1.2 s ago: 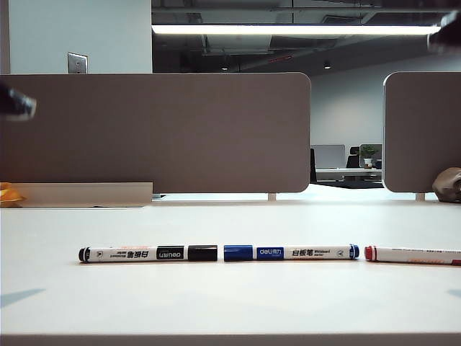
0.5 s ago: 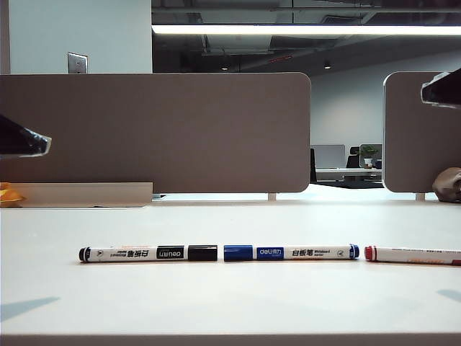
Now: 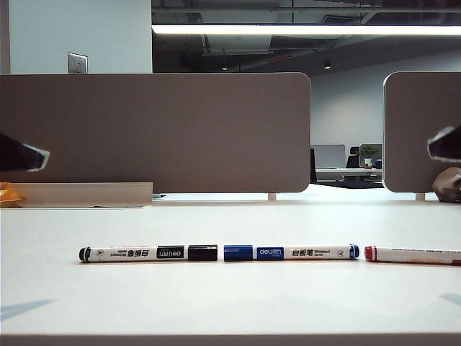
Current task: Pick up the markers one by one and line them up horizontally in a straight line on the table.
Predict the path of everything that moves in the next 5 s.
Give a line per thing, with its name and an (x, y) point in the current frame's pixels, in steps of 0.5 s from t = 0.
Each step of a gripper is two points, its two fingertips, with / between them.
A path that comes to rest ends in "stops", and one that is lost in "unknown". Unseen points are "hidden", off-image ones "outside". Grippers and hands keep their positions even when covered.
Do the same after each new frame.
robot's left gripper: (29, 155)/(30, 155) (18, 159)/(20, 160) (7, 179)/(9, 179) outside/(1, 199) outside/(1, 199) outside/(1, 193) outside outside outside stops
robot's right gripper: (437, 151)/(437, 151) outside outside outside outside outside outside outside outside outside outside

